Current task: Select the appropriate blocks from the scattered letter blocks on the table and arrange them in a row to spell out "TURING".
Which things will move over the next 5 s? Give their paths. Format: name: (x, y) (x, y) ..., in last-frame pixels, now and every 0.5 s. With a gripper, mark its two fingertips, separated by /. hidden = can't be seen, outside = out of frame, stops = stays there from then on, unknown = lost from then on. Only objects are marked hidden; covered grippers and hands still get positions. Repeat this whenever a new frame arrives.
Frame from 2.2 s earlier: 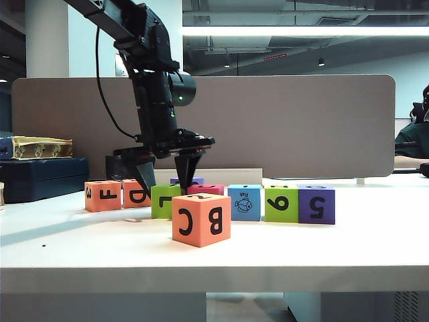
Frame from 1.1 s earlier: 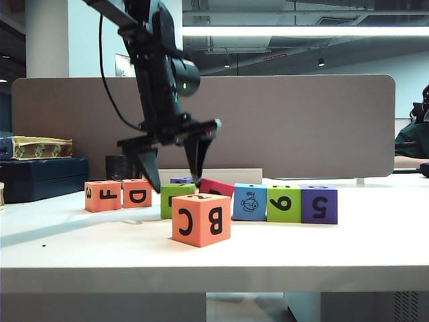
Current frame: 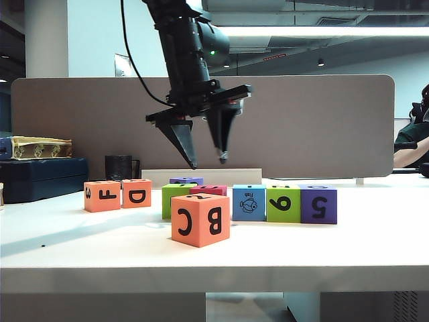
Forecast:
green block with a 1-shaped mark: (180, 201) (180, 201) (180, 201) (180, 201) (178, 201) (176, 200) (175, 200) (174, 200) (174, 200) (172, 200) (167, 200)
pink block: (209, 203) (209, 203) (210, 203) (209, 202) (206, 202) (204, 201) (203, 201) (203, 201) (203, 201) (201, 201) (194, 201)
robot's left gripper: (195, 167)/(221, 162) (208, 175)/(232, 171) (212, 198)/(236, 194) (219, 196)/(243, 192) (210, 200)/(233, 199) (202, 203)/(225, 200) (226, 171)/(248, 164) (226, 179)/(245, 177) (225, 179)/(244, 177) (223, 181)/(242, 179) (215, 182)/(233, 180)

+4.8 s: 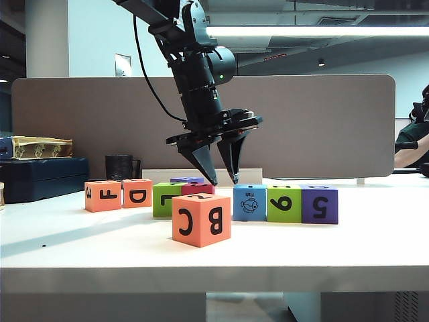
green block with a 1-shaped mark: (170, 200) (160, 200) (151, 200) stops
pink block: (198, 201) (188, 201) (179, 201) stops
purple block with a 9: (187, 192) (187, 192) (187, 192) (187, 192) (187, 192) (187, 192) (188, 192) (196, 185) (215, 168) (217, 162) (217, 159)
robot's left gripper: (218, 182)/(237, 180) (206, 184)/(224, 182) (197, 184)/(216, 182) (206, 140)/(224, 138) (174, 144)/(206, 144) (179, 177)/(208, 178) (180, 180)/(201, 182) (188, 180)/(208, 179) (203, 163)/(227, 159) (204, 159)/(230, 153) (204, 155)/(229, 151)

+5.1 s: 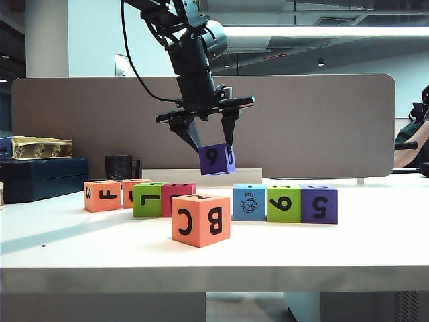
purple block with a 9: (217, 159) (218, 176) (217, 187) (219, 195) (221, 196) (221, 196) (220, 196) stops
robot's left gripper: (205, 154)/(230, 150) (208, 172)/(233, 168) (206, 178)/(231, 176) (208, 188)/(235, 186) (204, 180)/(238, 178) (225, 155)/(227, 155) (227, 176)/(229, 176) (223, 181)/(225, 181) (230, 172)/(232, 172) (223, 168)/(226, 168) (223, 178)/(225, 178)

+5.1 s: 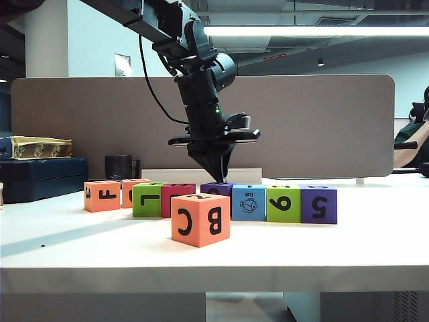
purple block with a 9: (219, 199) (216, 201) (212, 202) (212, 203) (211, 205) (211, 205) (211, 205) (211, 205) (212, 204) (214, 203) (215, 202)
robot's left gripper: (223, 182)/(225, 182) (216, 184)/(219, 184) (214, 186)/(216, 186) (215, 175)/(218, 175) (200, 165)/(202, 165) (167, 152)/(169, 152) (212, 146)/(214, 146) (205, 171)/(207, 171) (204, 191)/(206, 191) (214, 193)/(216, 193) (206, 162)/(208, 162)

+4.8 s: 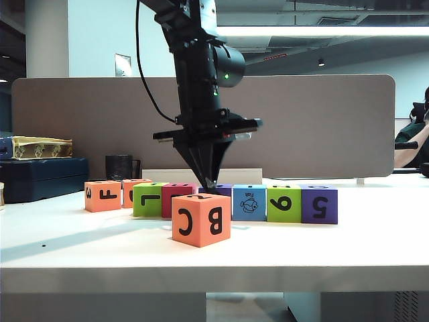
green block with a 1-shaped mark: (151, 200) (151, 200) (151, 200) (159, 200) (162, 201) (162, 201) (162, 201) (159, 201) stops
pink block: (179, 201) (179, 201) (179, 201) (188, 201) stops
purple block with a 9: (215, 202) (215, 202) (215, 202) (220, 203) (222, 203) stops
blue block with a fish picture: (250, 203) (250, 203) (250, 203) (254, 203) (255, 203) stops
green block with a 9: (284, 204) (284, 204) (284, 204) (288, 204) (290, 204) stops
purple block with a 5: (319, 205) (319, 205) (319, 205) (323, 205) (324, 205) stops
robot's left gripper: (211, 189)/(213, 189) (157, 157)/(159, 157) (135, 183)/(137, 183) (145, 202)/(147, 202) (145, 163)/(147, 163) (190, 177)/(192, 177) (201, 184)/(203, 184) (199, 188)/(200, 187) (203, 183)/(204, 183) (167, 168)/(168, 168) (157, 179)/(158, 179)

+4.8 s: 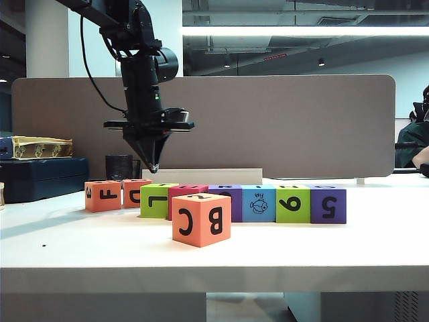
robot's left gripper: (155, 171)/(155, 171) (157, 190)/(157, 190) (162, 192)/(163, 192) (156, 187)/(156, 187) (169, 127)/(169, 127) (187, 71)/(188, 71) outside outside outside (94, 27)/(94, 27) (113, 115)/(114, 115)

